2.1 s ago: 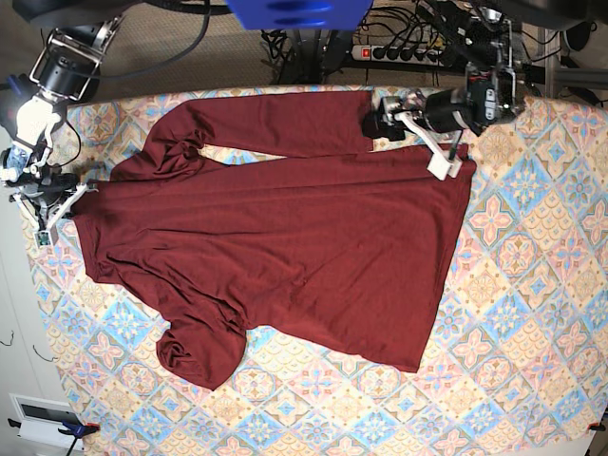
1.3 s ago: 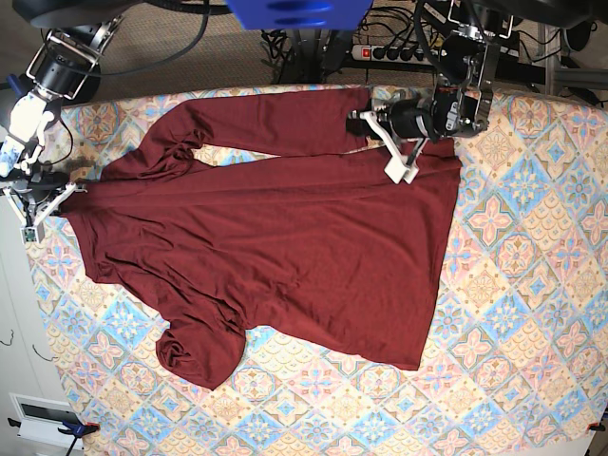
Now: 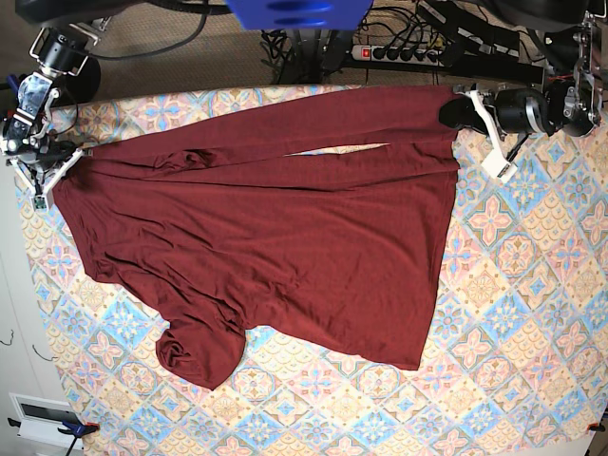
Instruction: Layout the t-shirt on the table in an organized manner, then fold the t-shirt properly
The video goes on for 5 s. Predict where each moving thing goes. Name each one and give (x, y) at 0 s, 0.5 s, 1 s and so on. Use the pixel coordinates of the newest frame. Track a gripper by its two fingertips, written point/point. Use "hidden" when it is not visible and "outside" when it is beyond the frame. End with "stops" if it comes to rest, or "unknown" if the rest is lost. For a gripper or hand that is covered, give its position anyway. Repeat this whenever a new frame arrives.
dark red long-sleeved t-shirt: (270, 228) (266, 228) (266, 243) (265, 245) (264, 246) (264, 244) (265, 242) (265, 242) (265, 242) (264, 234) (267, 221)
robot's left gripper: (445, 109)/(444, 109) (443, 112)/(443, 112) (450, 177)/(450, 176) (440, 194)/(440, 193) (425, 161)/(415, 158) (445, 151)/(421, 143) (464, 140)/(441, 137) (457, 138)/(435, 138) (424, 135)/(416, 135) (438, 118)/(436, 118) (482, 124)/(479, 124)
robot's right gripper: (65, 163)/(64, 163) (58, 153)/(57, 153) stops

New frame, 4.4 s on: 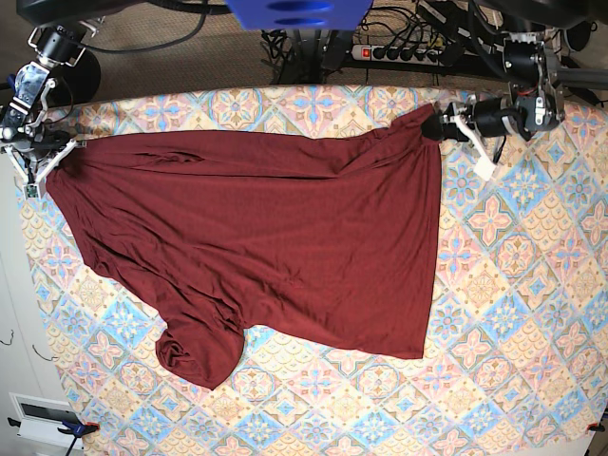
dark red long-sleeved t-shirt: (263, 238) (269, 219) (259, 233) (252, 246) (253, 253) stops
robot's left gripper: (429, 123)/(426, 123) (477, 119)/(475, 119) (474, 162)/(472, 163) (451, 202)/(449, 202) (446, 217)/(444, 217) (449, 210)/(447, 211) (450, 212)/(448, 212) (450, 210)/(448, 211) (450, 211)/(448, 212) (467, 207)/(452, 209) (459, 185)/(437, 187)
robot's right gripper: (58, 153)/(58, 153) (56, 146)/(56, 146) (49, 152)/(48, 152) (47, 157)/(47, 157) (44, 174)/(44, 174) (44, 197)/(43, 197) (47, 192)/(46, 192) (45, 201)/(45, 201) (52, 190)/(51, 190) (64, 193)/(54, 193) (58, 209)/(45, 209)

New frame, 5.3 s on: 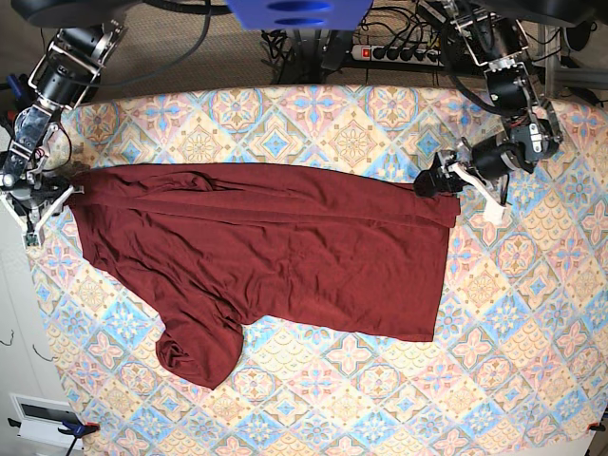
robot's left gripper: (440, 180)/(417, 182) (421, 180)/(398, 187) (419, 173)/(403, 189) (439, 178)/(428, 197) (414, 200)/(409, 210) (413, 204)/(412, 206) (413, 202)/(412, 204) (415, 202)/(414, 204) (416, 200)/(414, 202) (422, 197)/(420, 199) (435, 191)/(434, 193)
robot's right gripper: (57, 201)/(44, 202) (56, 206)/(44, 207) (56, 206)/(44, 207) (56, 206)/(43, 207) (56, 205)/(44, 205) (47, 178)/(34, 178) (77, 175)/(60, 172) (78, 176)/(58, 169) (81, 192)/(64, 183) (82, 196)/(74, 192) (77, 192)/(75, 191)

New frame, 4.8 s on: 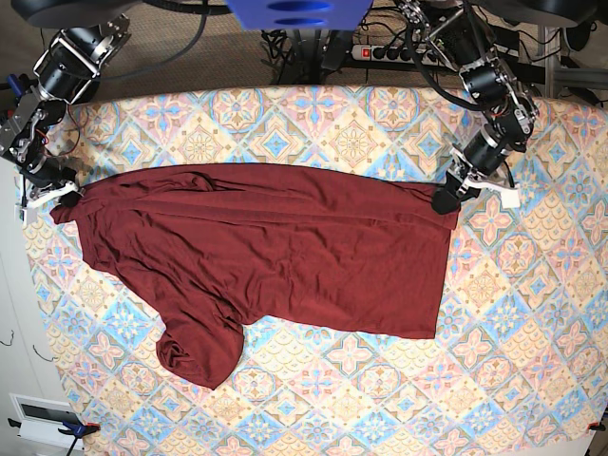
dark red long-sleeved t-shirt: (257, 256) (254, 250) (259, 235) (273, 206) (274, 202) stops
robot's left gripper: (432, 195)/(431, 197) (435, 189)/(434, 191) (448, 160)/(447, 162) (476, 128)/(475, 130) (475, 124)/(474, 126) (480, 121)/(475, 135) (492, 121)/(486, 137) (540, 142)/(531, 157) (526, 209)/(510, 222) (493, 246)/(474, 260) (465, 254)/(445, 267)
robot's right gripper: (79, 193)/(77, 192) (62, 177)/(60, 177) (66, 164)/(64, 163) (75, 136)/(73, 136) (80, 132)/(77, 131) (69, 132)/(56, 128) (62, 130)/(49, 126) (56, 131)/(43, 127) (49, 185)/(35, 183) (80, 221)/(65, 221) (77, 220)/(61, 221)

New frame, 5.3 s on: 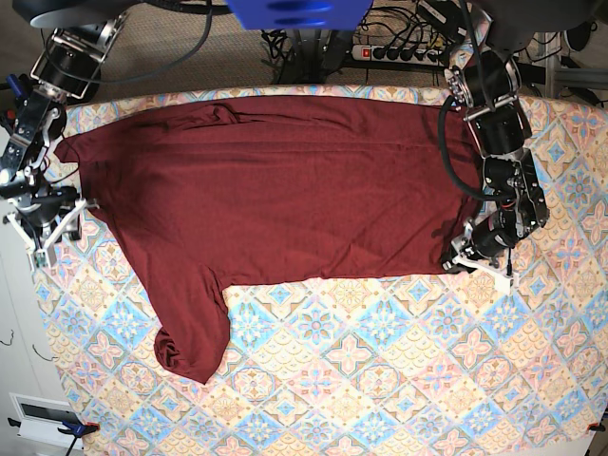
dark red long-sleeved t-shirt: (274, 200) (274, 199) (274, 199) (273, 199) (272, 198) (272, 191) (269, 178) (262, 168) stops
robot's left gripper: (452, 255)/(442, 261) (452, 256)/(450, 256) (453, 252)/(452, 253) (451, 250)/(450, 251) (455, 252)/(454, 252) (465, 232)/(464, 233) (482, 223)/(481, 223) (478, 193)/(477, 194) (480, 178)/(478, 178) (473, 170)/(472, 171) (478, 170)/(467, 171)
robot's right gripper: (79, 222)/(63, 224) (100, 243)/(82, 249) (124, 238)/(103, 246) (121, 236)/(113, 238) (114, 242)/(114, 242) (95, 228)/(95, 228) (74, 214)/(74, 214) (66, 191)/(65, 191) (67, 186)/(67, 186) (66, 179)/(66, 179) (70, 166)/(55, 173)

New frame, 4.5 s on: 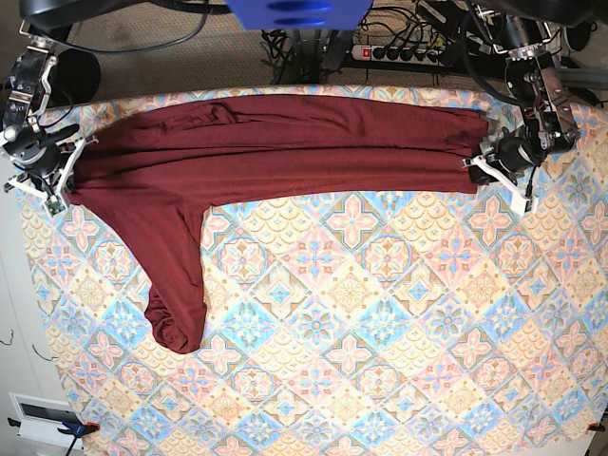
robot's left gripper: (473, 170)/(472, 171) (478, 170)/(467, 171) (472, 182)/(451, 187) (475, 206)/(458, 213) (474, 220)/(458, 228) (473, 228)/(456, 234) stops
robot's right gripper: (66, 179)/(66, 179) (70, 166)/(55, 173) (67, 202)/(48, 210) (100, 250)/(82, 259) (119, 251)/(102, 258) (138, 280)/(121, 288) (155, 272)/(128, 286) (155, 255)/(134, 264) (155, 254)/(155, 255) (143, 238)/(143, 239) (170, 168)/(169, 169)

